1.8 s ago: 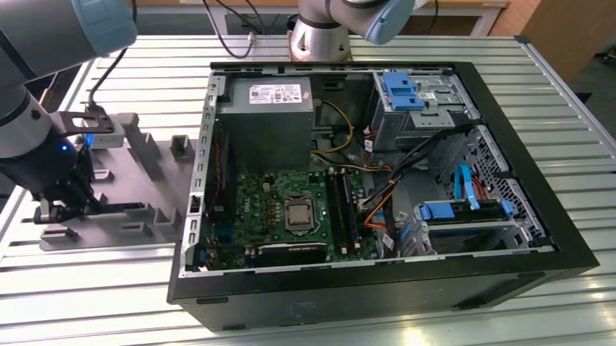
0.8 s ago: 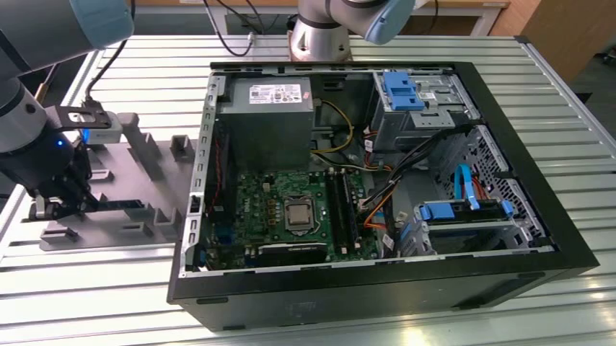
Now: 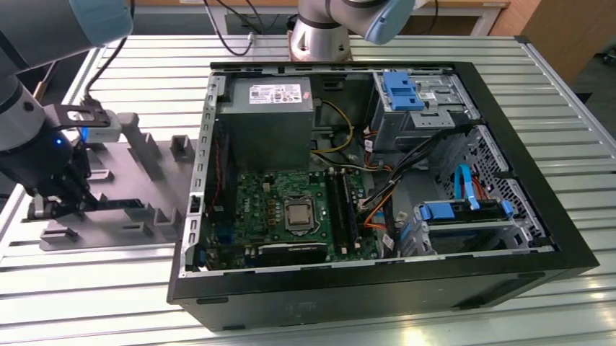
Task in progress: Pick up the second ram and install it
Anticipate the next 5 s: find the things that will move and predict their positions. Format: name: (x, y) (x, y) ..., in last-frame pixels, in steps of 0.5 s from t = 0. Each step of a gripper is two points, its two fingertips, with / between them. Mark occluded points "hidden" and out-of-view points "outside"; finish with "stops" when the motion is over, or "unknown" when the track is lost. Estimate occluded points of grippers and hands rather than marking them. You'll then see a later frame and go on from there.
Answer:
dark blue RAM stick: (94, 206) (93, 205) (92, 204) (91, 203) (90, 201) (89, 201) (88, 199) (87, 198) (86, 197) stops
gripper: (94, 216)/(94, 219) (93, 216)/(93, 218) (92, 215)/(92, 217) (91, 213)/(90, 216) (90, 213)/(89, 215) (89, 212)/(88, 214) (88, 211)/(87, 213) (87, 210)/(86, 212) (86, 209)/(85, 211) stops

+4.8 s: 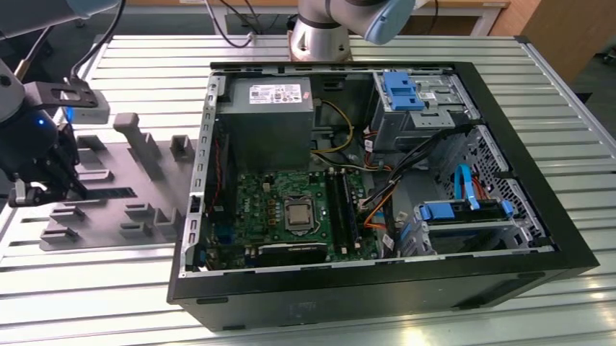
dark blue RAM stick: (84, 195) (82, 193) (81, 192) (79, 191) (78, 190) (77, 188) (76, 187) (75, 185) stops
gripper: (83, 207)/(83, 209) (82, 205)/(81, 208) (81, 204)/(80, 207) (80, 203)/(79, 205) (78, 202)/(78, 204) (77, 201)/(76, 203) (75, 199)/(75, 202) (74, 198)/(73, 201) stops

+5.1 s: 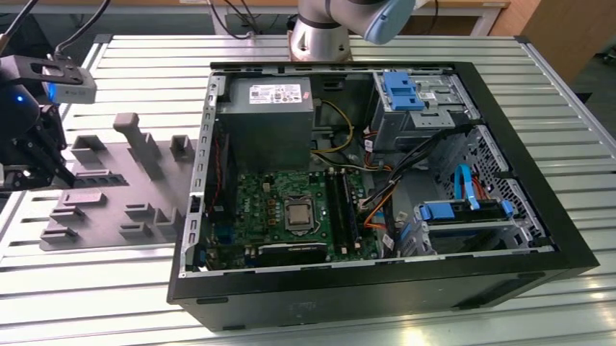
dark blue RAM stick: (72, 183) (70, 180) (68, 178) (66, 175) (63, 173) (60, 170) (57, 167) (55, 164) (52, 161) (50, 158) (47, 155)
gripper: (71, 196)/(70, 198) (69, 194)/(68, 196) (66, 191)/(65, 194) (63, 189)/(62, 191) (60, 186)/(60, 189) (58, 184)/(57, 186) (55, 181)/(54, 184) (53, 179)/(52, 181) (50, 177)/(49, 179) (47, 174)/(47, 177) (45, 172)/(44, 175)

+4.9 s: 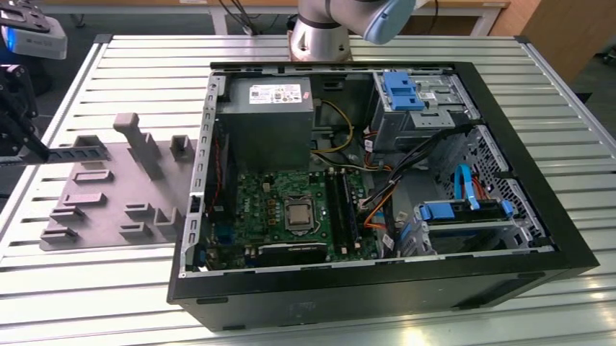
dark blue RAM stick: (47, 156) (46, 153) (43, 151) (41, 150) (39, 148) (37, 146) (35, 143) (33, 141) (31, 139) (29, 137) (27, 135)
gripper: (46, 172)/(45, 175) (43, 170)/(42, 173) (41, 168)/(40, 171) (39, 166)/(38, 169) (37, 164)/(36, 167) (35, 162)/(34, 165) (33, 161)/(32, 163) (31, 159)/(30, 162) (29, 157)/(28, 160) (27, 155)/(26, 158) (25, 153)/(24, 156)

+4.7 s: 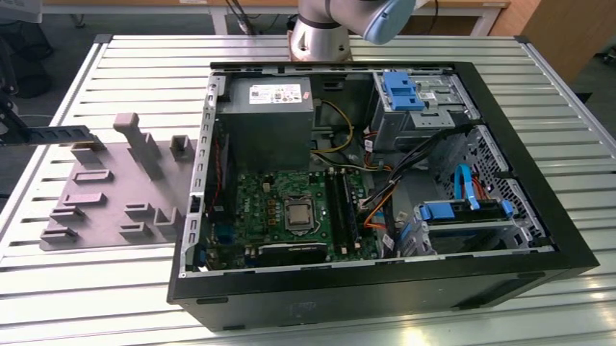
dark blue RAM stick: (28, 136) (26, 134) (24, 132) (22, 130) (20, 128) (18, 126) (16, 124) (14, 121) (12, 120) (10, 118) (8, 115)
gripper: (27, 155)/(25, 157) (25, 153)/(23, 155) (23, 151)/(21, 154) (21, 149)/(20, 152) (19, 148)/(18, 150) (18, 146)/(16, 149) (16, 144)/(14, 147) (14, 143)/(13, 145) (12, 141)/(11, 143) (10, 139)/(9, 141) (8, 137)/(7, 140)

